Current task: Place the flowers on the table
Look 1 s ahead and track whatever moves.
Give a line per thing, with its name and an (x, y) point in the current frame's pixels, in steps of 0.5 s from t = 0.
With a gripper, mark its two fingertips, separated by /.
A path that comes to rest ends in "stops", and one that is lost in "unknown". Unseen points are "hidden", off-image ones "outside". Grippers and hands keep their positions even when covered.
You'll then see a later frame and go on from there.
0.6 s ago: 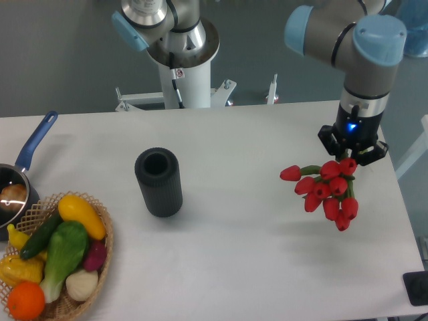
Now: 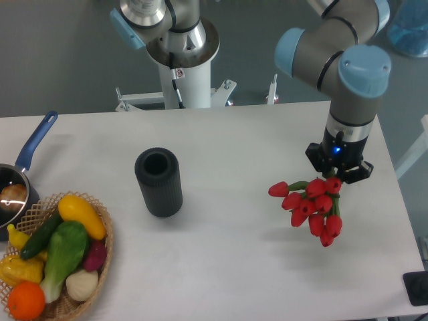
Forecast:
red tulip bouquet: (312, 205) (287, 222) (273, 232)
robot gripper: (329, 177)/(339, 180) (305, 195)/(315, 198) (292, 201)/(312, 208)

